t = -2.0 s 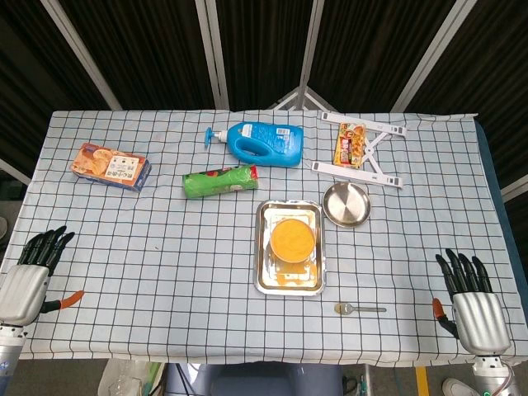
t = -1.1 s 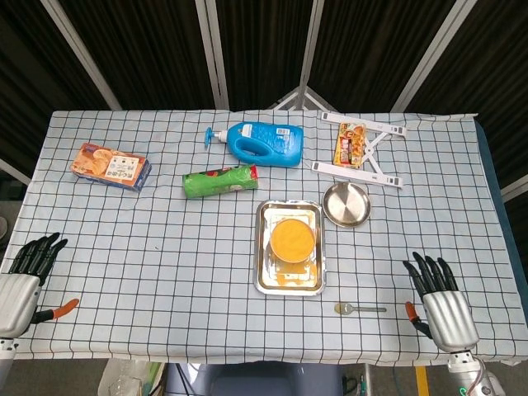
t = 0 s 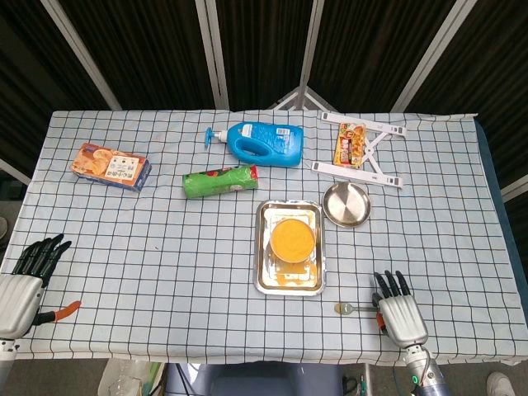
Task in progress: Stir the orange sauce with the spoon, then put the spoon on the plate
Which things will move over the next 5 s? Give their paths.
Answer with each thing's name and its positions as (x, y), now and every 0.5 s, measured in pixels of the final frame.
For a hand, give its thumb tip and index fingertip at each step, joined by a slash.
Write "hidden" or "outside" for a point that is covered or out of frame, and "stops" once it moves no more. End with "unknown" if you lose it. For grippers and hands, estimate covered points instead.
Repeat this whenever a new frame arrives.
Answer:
clear plastic spoon: (358, 309) (358, 309) (358, 309) (360, 314) (357, 302) (345, 269) (316, 246) (309, 238) (306, 237) stops
left robot hand: (80, 302)/(71, 242) (80, 301)/(71, 242) (81, 301)/(72, 242) (81, 302)/(72, 242) (83, 302)/(76, 242) (85, 302)/(78, 242) stops
right robot hand: (379, 313)/(375, 304) (378, 312)/(374, 304) (378, 312)/(375, 305) (379, 314)/(376, 309) (376, 301)/(374, 295) (364, 269)/(362, 262) (336, 246)/(334, 239) (328, 239)/(326, 233) (326, 237)/(324, 230) (328, 238)/(328, 232) (330, 243)/(329, 237)

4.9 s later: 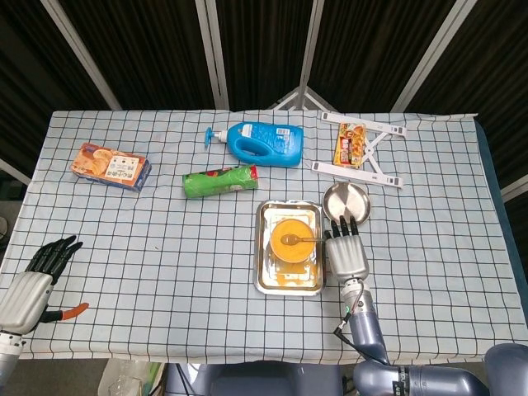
right robot hand: (329, 243)/(328, 237) (330, 246)/(329, 238) (327, 246)/(324, 234) (322, 245)/(319, 235) stops

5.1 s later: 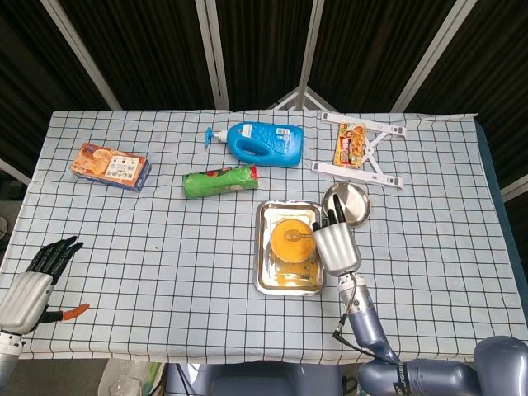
right robot hand: (320, 240)/(317, 232) (315, 239)/(311, 232) (316, 238)/(312, 232) (315, 242)/(310, 236) (312, 242)/(307, 236) (315, 237)/(310, 231) (317, 236)/(313, 230) (311, 242)/(306, 235) (309, 242)/(304, 236) (309, 243)/(304, 237) (316, 240)/(312, 233)

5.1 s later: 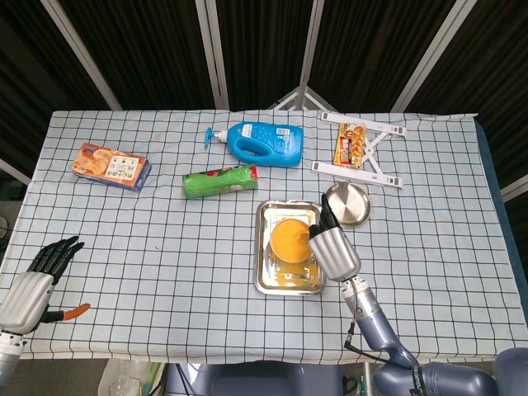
clear plastic spoon: (312, 237) (303, 246) (313, 239) (314, 237) (319, 234) (305, 244) (311, 235) (316, 236) (338, 228) (364, 220) (362, 214)
right robot hand: (317, 239)/(313, 233) (308, 246)/(303, 240) (318, 240)/(314, 235) (319, 239)/(314, 233) (324, 235)/(320, 229) (308, 247)/(302, 240) (315, 237)/(310, 231) (321, 239)/(316, 233) (339, 229)/(334, 221) (378, 222)/(380, 211) (373, 218)/(377, 209)

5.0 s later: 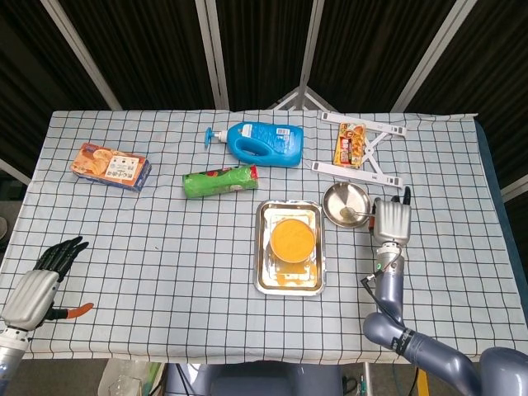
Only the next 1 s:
right robot hand: (373, 218)/(376, 209) (380, 221)/(386, 187) (405, 256)/(404, 213)

